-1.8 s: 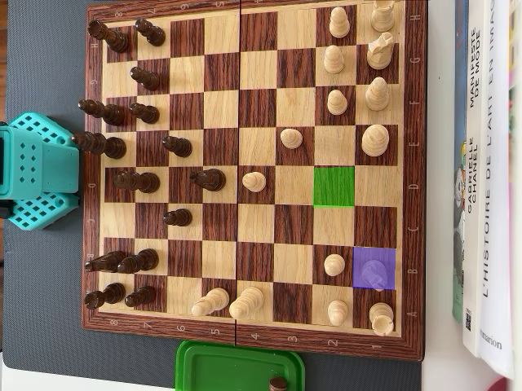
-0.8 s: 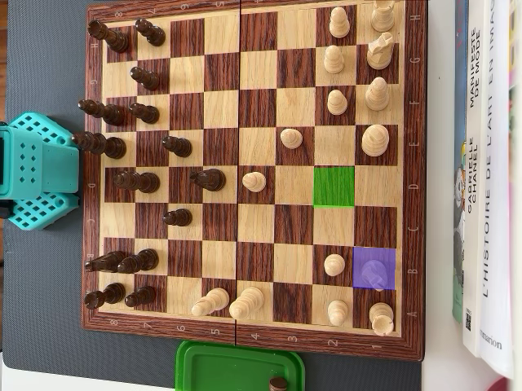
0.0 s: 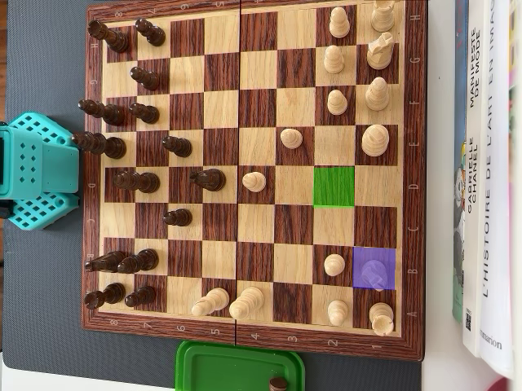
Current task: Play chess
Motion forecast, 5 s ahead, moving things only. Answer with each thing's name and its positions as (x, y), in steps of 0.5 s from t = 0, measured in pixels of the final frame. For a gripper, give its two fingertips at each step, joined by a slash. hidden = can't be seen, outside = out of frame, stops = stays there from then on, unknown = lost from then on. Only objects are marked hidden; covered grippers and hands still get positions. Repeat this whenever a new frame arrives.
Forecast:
gripper: outside outside outside outside (199, 164)/(196, 196) (257, 180)/(255, 210) (281, 209)/(276, 236) (331, 228)/(325, 257) (361, 253)/(355, 279) (376, 262)/(370, 289) (380, 260)/(375, 285)

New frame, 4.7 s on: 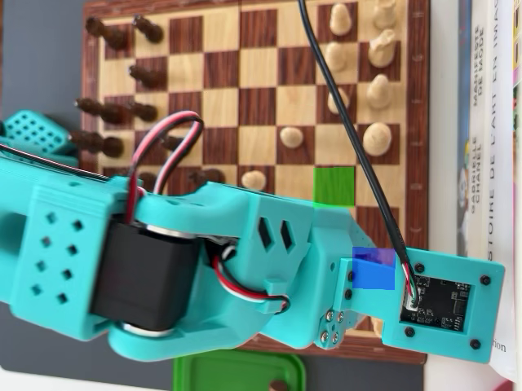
gripper: (375, 260)/(369, 286) (380, 260)/(375, 285) (385, 260)/(380, 284) (385, 260)/(380, 284) (384, 260)/(383, 268) (384, 261)/(383, 262) (384, 261)/(383, 262) (387, 263)/(387, 264) (352, 248)/(352, 249) (321, 189)/(321, 190) (321, 169)/(321, 171)

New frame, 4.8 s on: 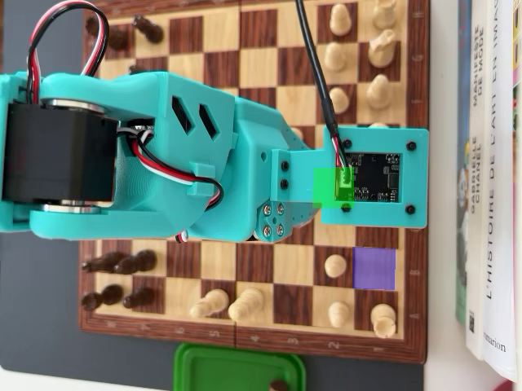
gripper: (321, 177)/(321, 179) (331, 170)/(331, 172) (330, 176)/(329, 177) (328, 180)/(328, 181) (328, 180)/(328, 186) (329, 180)/(328, 196) (335, 176)/(334, 195) (296, 169)/(294, 191) (249, 159)/(247, 185) (132, 99)/(130, 139) outside

